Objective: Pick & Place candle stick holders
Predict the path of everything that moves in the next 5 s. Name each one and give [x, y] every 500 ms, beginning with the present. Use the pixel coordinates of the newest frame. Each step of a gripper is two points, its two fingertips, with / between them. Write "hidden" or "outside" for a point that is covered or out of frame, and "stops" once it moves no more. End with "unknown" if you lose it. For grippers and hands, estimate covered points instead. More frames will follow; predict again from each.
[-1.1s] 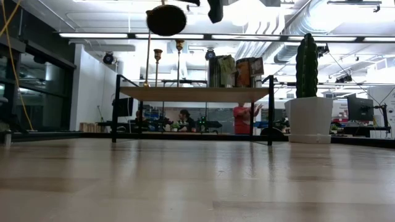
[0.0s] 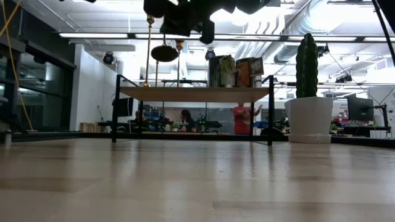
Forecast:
brass candlestick holder: [165, 31] [168, 41] [167, 48] [167, 55] [165, 59] [166, 59] [168, 58] stops
robot's right gripper: [163, 29]/[163, 29] [167, 46]/[167, 46] [170, 56]/[170, 56] [165, 60]/[165, 60] [163, 64]/[163, 64] [162, 65]/[164, 66] [160, 65]/[167, 67] [152, 60]/[165, 65] [156, 56]/[170, 61] [162, 46]/[176, 52] [175, 38]/[188, 44]

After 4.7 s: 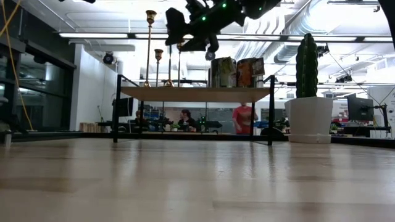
robot's left gripper: outside outside outside [115, 7]/outside [107, 22]/[103, 1] [106, 38]/[103, 19] [100, 39]/[97, 21] [100, 63]/[98, 47] [99, 65]/[99, 50] [99, 62]/[97, 46] [99, 62]/[97, 46]
robot's right gripper: [166, 43]/[179, 48] [190, 32]/[201, 39] [232, 25]/[238, 37] [261, 23]/[262, 42] [292, 13]/[287, 35] [296, 14]/[290, 37] [305, 23]/[298, 45] [308, 45]/[302, 65] [311, 49]/[303, 68] stops

